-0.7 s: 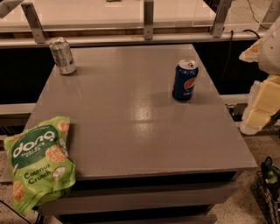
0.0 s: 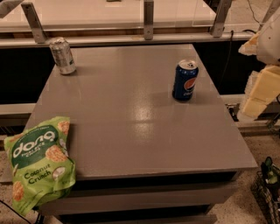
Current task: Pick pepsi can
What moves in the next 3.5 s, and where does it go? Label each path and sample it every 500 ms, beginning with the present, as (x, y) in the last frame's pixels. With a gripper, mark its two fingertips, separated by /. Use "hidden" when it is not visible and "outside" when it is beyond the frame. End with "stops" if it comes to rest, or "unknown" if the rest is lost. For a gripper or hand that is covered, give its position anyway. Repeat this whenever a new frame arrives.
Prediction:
blue Pepsi can: (185, 81) (185, 81) (185, 81) (185, 81) (185, 81) (185, 79) (185, 74) (185, 69)
robot gripper: (243, 118)/(240, 51) (227, 107)/(229, 47) (212, 96)/(219, 44) (198, 89)/(209, 44) (188, 91)/(197, 52) (181, 88)/(189, 55) (181, 79)/(189, 51) (181, 70)/(189, 46)

